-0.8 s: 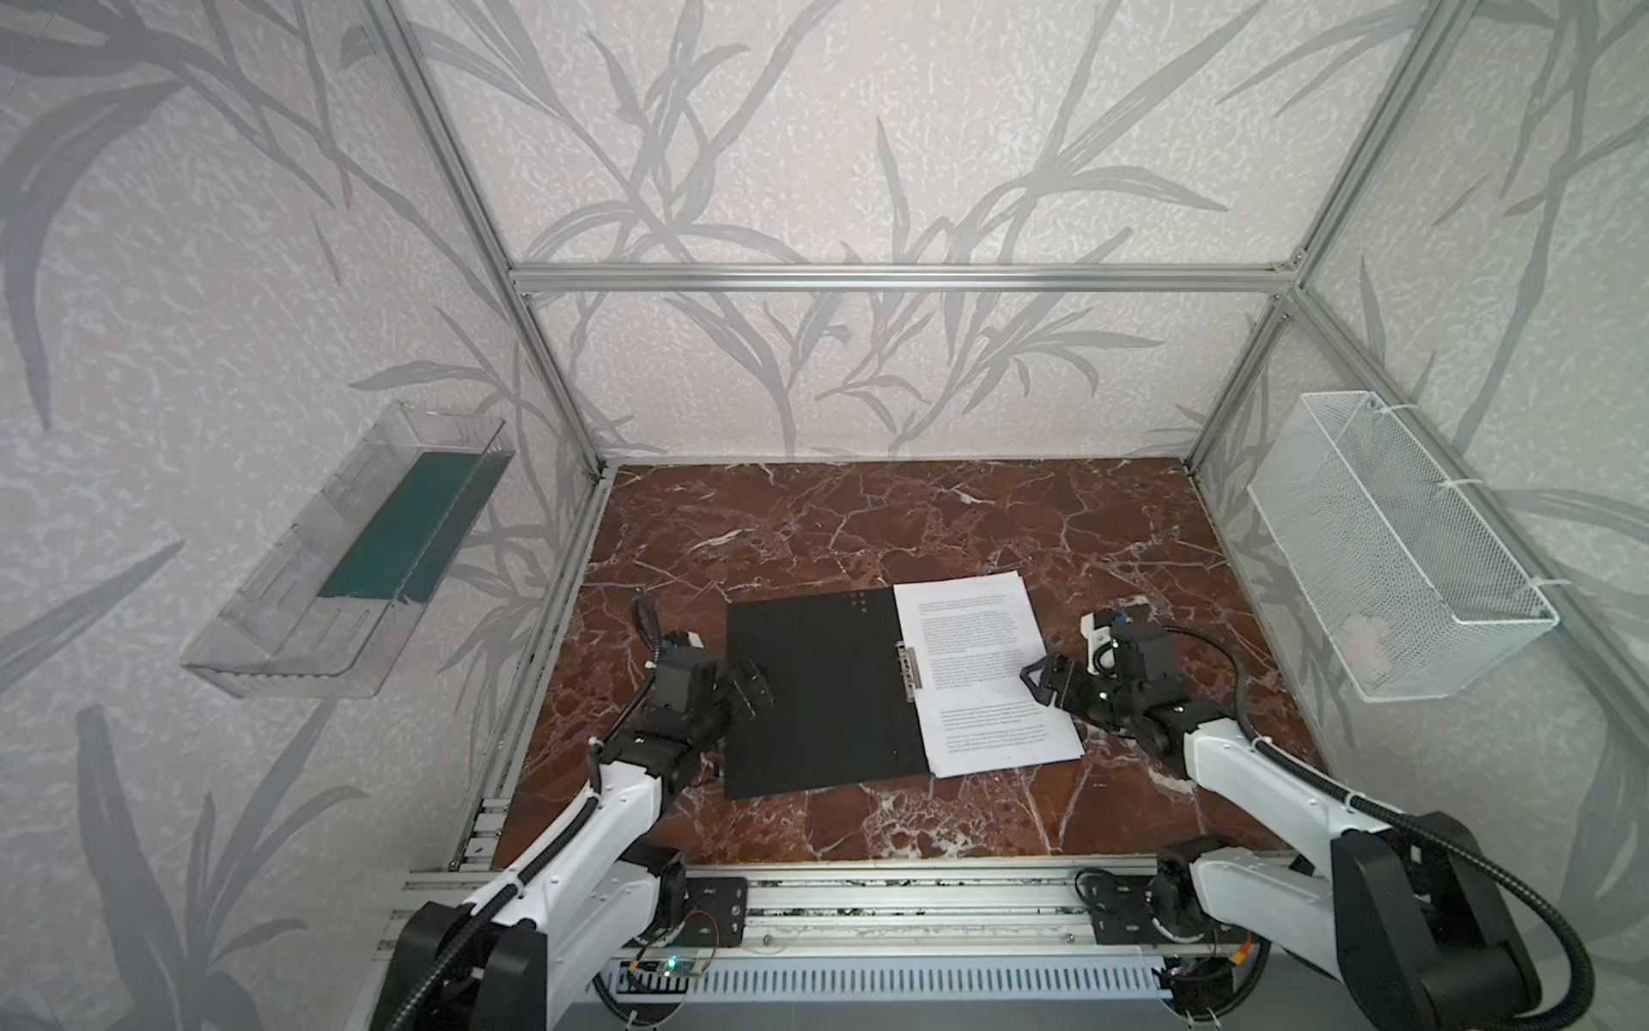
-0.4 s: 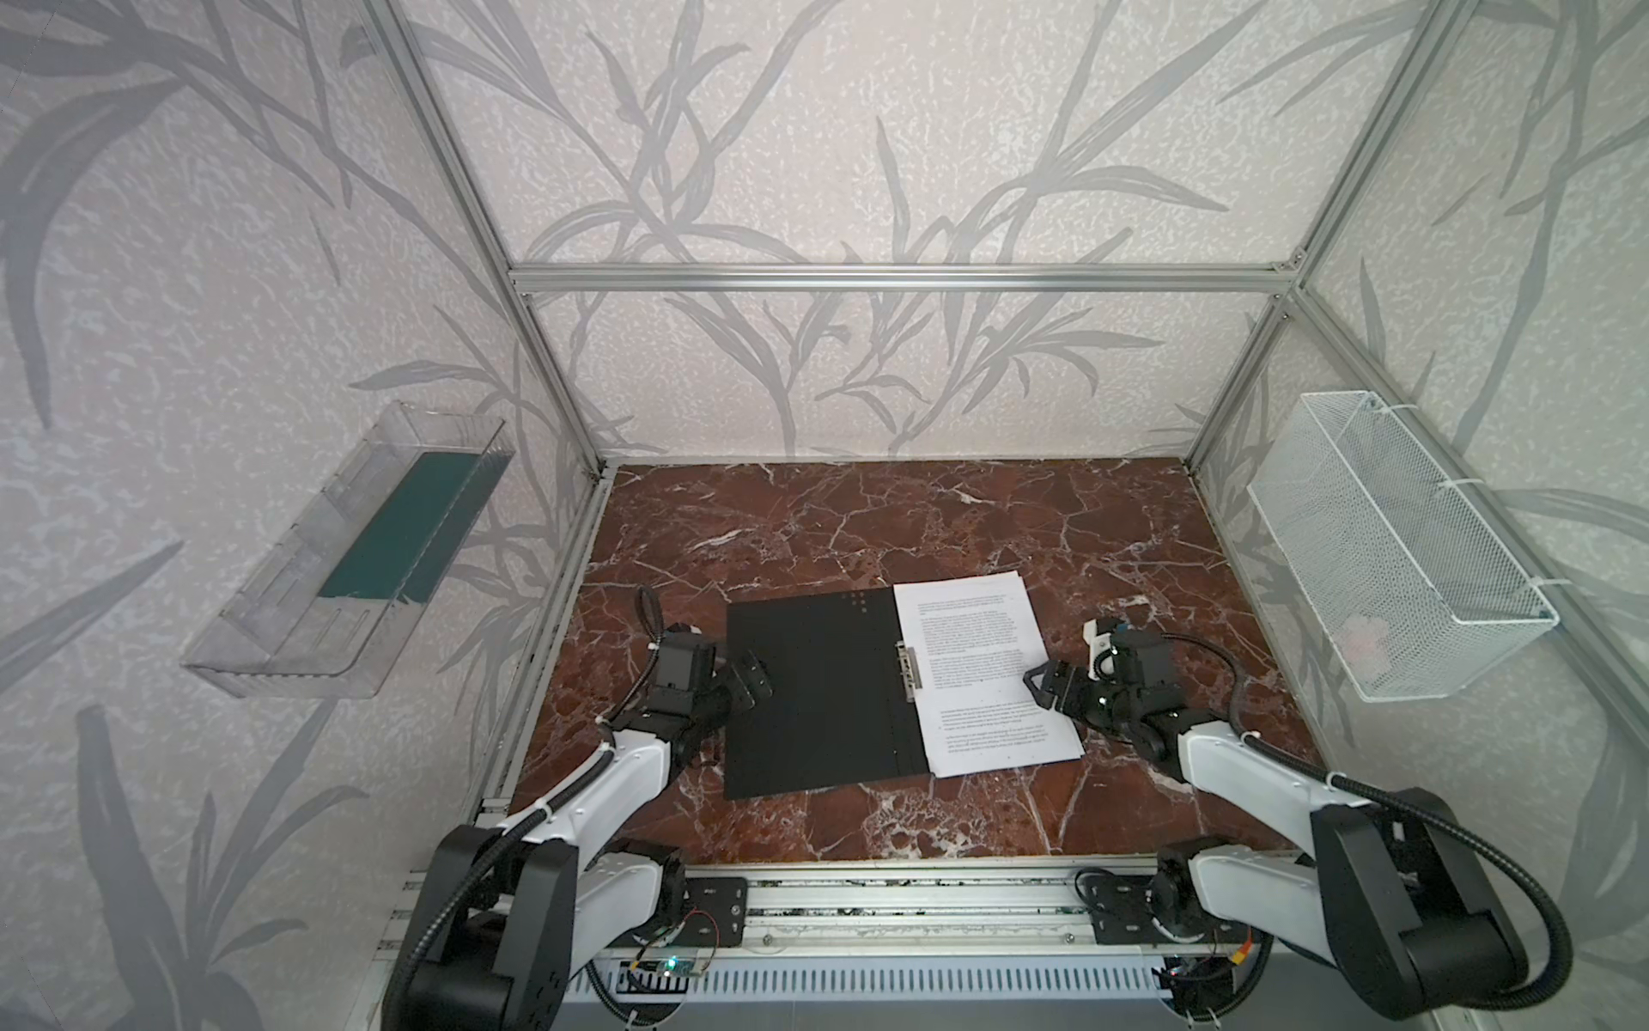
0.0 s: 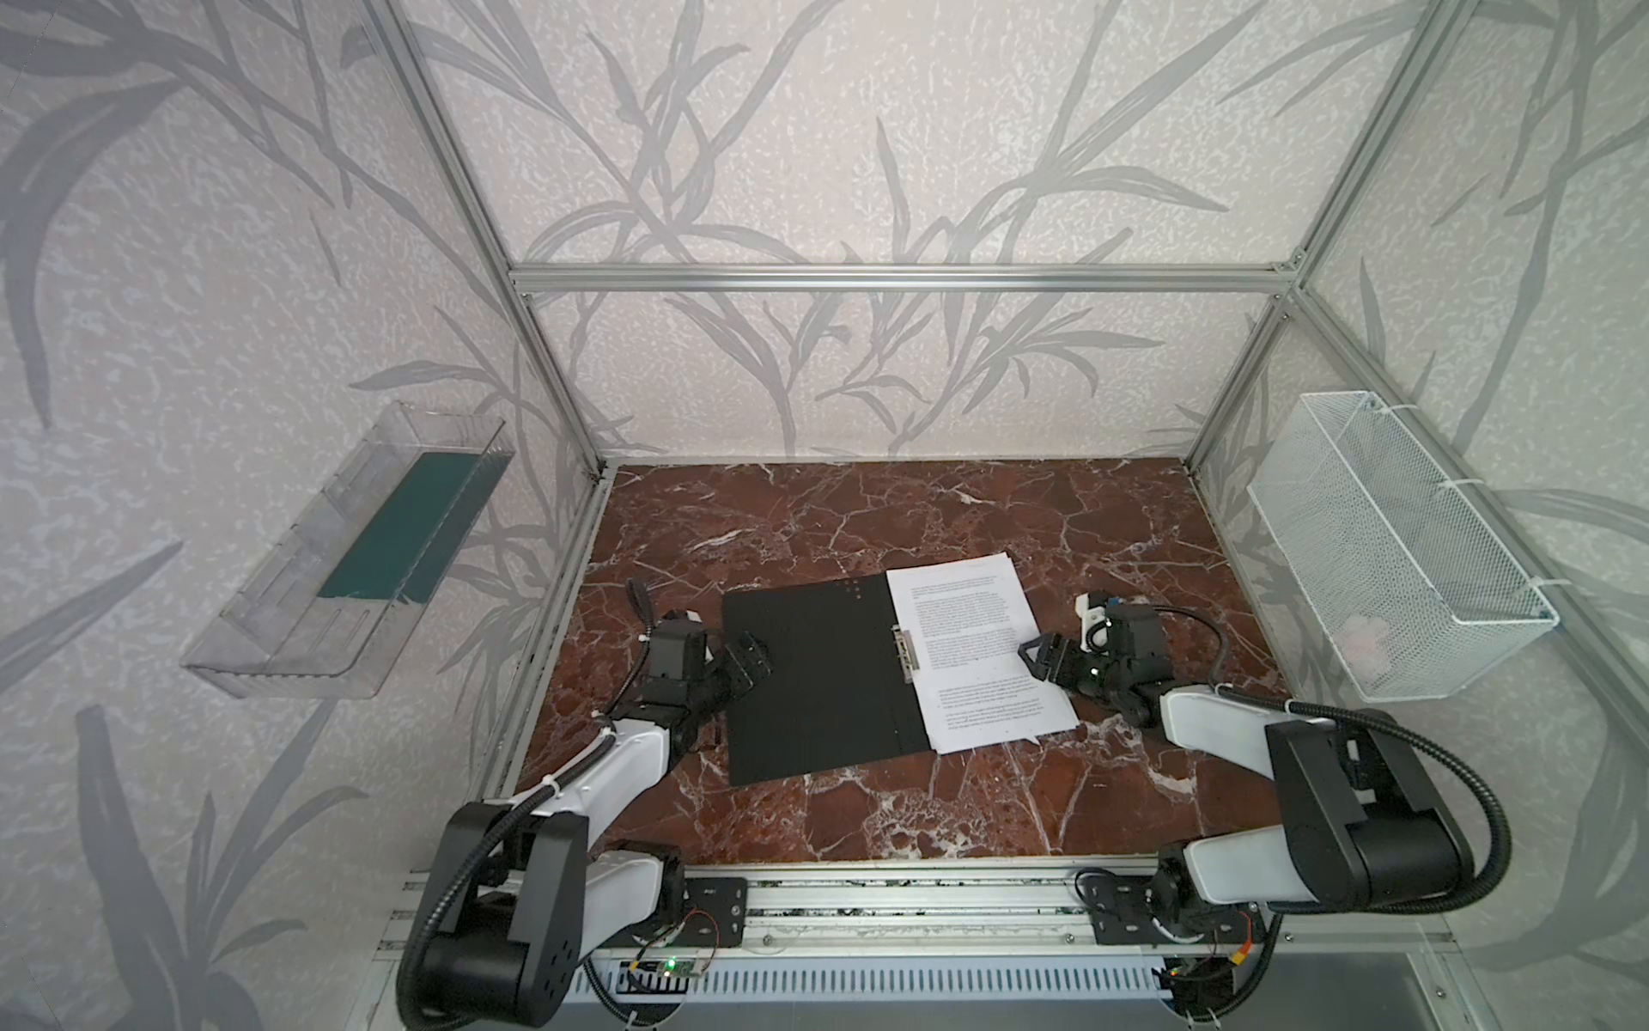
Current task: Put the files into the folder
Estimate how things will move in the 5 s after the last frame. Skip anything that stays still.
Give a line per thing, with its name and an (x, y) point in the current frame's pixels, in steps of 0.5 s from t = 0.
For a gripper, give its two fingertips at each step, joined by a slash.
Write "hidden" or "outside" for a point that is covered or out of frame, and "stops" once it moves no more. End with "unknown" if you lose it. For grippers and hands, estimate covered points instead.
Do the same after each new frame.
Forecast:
grey folder with black interior: (897, 668) (916, 646) (931, 646) (943, 655) stops
robot's left gripper: (728, 683)/(773, 648) (808, 596)/(850, 578) (964, 645)/(1018, 642) (718, 582)/(776, 560) (588, 638)/(650, 606) (618, 616)/(681, 594) (634, 609)/(697, 595) stops
robot's right gripper: (1017, 651)/(1051, 667) (1002, 667)/(1037, 683) (1064, 603)/(1104, 633) (1078, 604)/(1124, 631) (1093, 609)/(1150, 629) (1102, 615)/(1167, 625) (1080, 621)/(1142, 624) (1055, 595)/(1113, 585) stops

